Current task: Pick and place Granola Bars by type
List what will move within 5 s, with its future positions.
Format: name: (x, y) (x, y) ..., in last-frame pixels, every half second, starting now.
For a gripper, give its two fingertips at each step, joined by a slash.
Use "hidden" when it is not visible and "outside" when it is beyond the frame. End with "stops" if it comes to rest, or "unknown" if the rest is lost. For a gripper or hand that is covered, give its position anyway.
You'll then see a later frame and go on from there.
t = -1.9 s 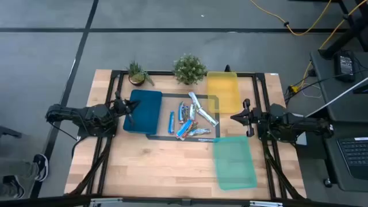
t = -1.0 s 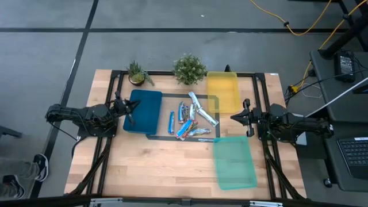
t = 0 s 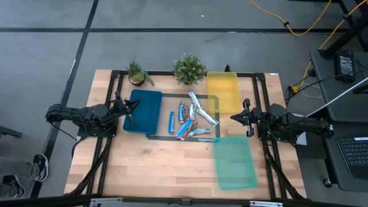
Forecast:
robot's left gripper: (141, 100)/(141, 100) (141, 100)/(141, 100) (141, 100)/(141, 100) (141, 100)/(141, 100) (141, 100)/(141, 100) (141, 100)/(141, 100) (141, 100)/(141, 100) (139, 98)/(139, 98) (141, 99)/(141, 100) (135, 92)/(135, 93) (134, 89)/(134, 89)
robot's right gripper: (231, 117)/(231, 117) (231, 117)/(231, 117) (231, 117)/(231, 117) (231, 117)/(231, 117) (231, 117)/(231, 117) (231, 117)/(231, 117) (231, 117)/(231, 117) (231, 117)/(231, 117) (232, 114)/(232, 114) (234, 104)/(234, 104) (238, 95)/(239, 93)

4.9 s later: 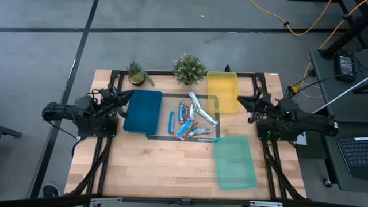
blue and silver granola bar: (171, 122) (171, 122) (171, 122) (171, 122) (171, 122) hidden hidden hidden hidden (182, 94) (169, 90)
robot's left gripper: (134, 90)/(134, 90) (149, 87)/(149, 87) (168, 91)/(168, 91) (169, 95)/(169, 96) (170, 106)/(174, 113) (169, 112)/(175, 122) (169, 116)/(175, 126) (170, 116)/(174, 123) (174, 118)/(175, 119) (184, 95)/(184, 95) (171, 85)/(171, 86)
robot's right gripper: (238, 97)/(238, 96) (237, 88)/(239, 84) (236, 89)/(237, 85) (236, 89)/(237, 85) (235, 90)/(237, 87) (233, 96)/(235, 92) stops

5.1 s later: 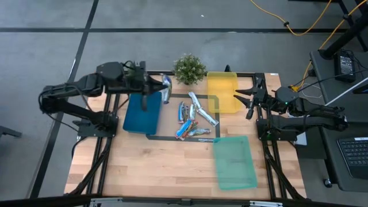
blue and silver granola bar: (166, 89) (156, 92) (151, 95) (149, 100) (148, 105) (147, 108) stops
robot's left gripper: (167, 84)/(167, 84) (157, 88)/(158, 88) (150, 95)/(150, 95) (152, 104)/(152, 104) (149, 110)/(149, 110) (148, 111)/(148, 112) (149, 103)/(150, 107) (160, 88)/(161, 93) (172, 92)/(173, 97) (180, 95)/(182, 99) (180, 103)/(183, 107)

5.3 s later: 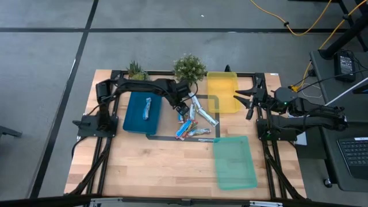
red and silver granola bar: (181, 113) (181, 113) (180, 113) (179, 113) hidden hidden hidden (198, 79) stops
robot's left gripper: (179, 104)/(183, 109) (179, 105)/(184, 111) (179, 108)/(183, 112) (180, 112)/(180, 113) (187, 100)/(188, 100) (191, 78)/(191, 79) (195, 79)/(195, 80) (200, 77)/(200, 78) stops
robot's right gripper: (233, 96)/(235, 92) (233, 97)/(235, 93) (233, 97)/(235, 93) (233, 97)/(235, 93) (233, 97)/(235, 93) (233, 97)/(235, 93) (230, 94)/(231, 91) (214, 90)/(216, 83) (197, 91)/(199, 80) (193, 89)/(194, 79) (193, 87)/(194, 84)

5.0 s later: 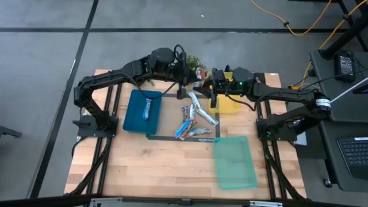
red and silver granola bar: (199, 79) (200, 76) (220, 73) (229, 75) (224, 83) hidden hidden (216, 98) stops
robot's left gripper: (200, 77)/(200, 78) (197, 73)/(197, 78) (186, 68)/(188, 76) (187, 68)/(189, 75) (187, 69)/(188, 76) (186, 70)/(188, 77) (186, 70)/(188, 77) (186, 70)/(187, 77) (180, 76)/(182, 83) (173, 94)/(176, 99) (177, 103)/(180, 107)
robot's right gripper: (193, 87)/(194, 84) (196, 85)/(197, 83) (216, 83)/(216, 81) (225, 84)/(226, 83) (222, 91)/(223, 90) (220, 98)/(221, 97) (219, 102)/(220, 101) (219, 103)/(221, 100) (219, 98)/(223, 93) (222, 84)/(225, 78) (225, 81)/(228, 73)

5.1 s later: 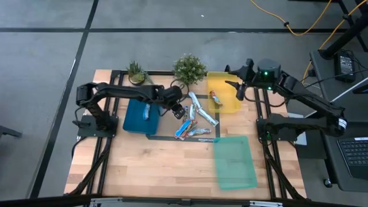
dark blue granola bar: (185, 115) hidden hidden hidden hidden hidden (189, 98) (180, 96) (160, 96) (147, 102) (139, 105)
robot's left gripper: (179, 105)/(182, 109) (184, 110)/(188, 114) (181, 111)/(187, 116) (188, 111)/(193, 115) (187, 113)/(189, 114) (189, 104)/(189, 104) (187, 90)/(187, 90) (186, 91)/(186, 91) (152, 90)/(152, 90) (140, 96)/(140, 96) (138, 104)/(138, 104)
robot's right gripper: (226, 81)/(228, 73) (230, 82)/(232, 74) (232, 83)/(234, 74) (232, 83)/(234, 75) (232, 84)/(234, 76) (232, 83)/(234, 75) (232, 82)/(234, 74) (232, 80)/(235, 72) stops

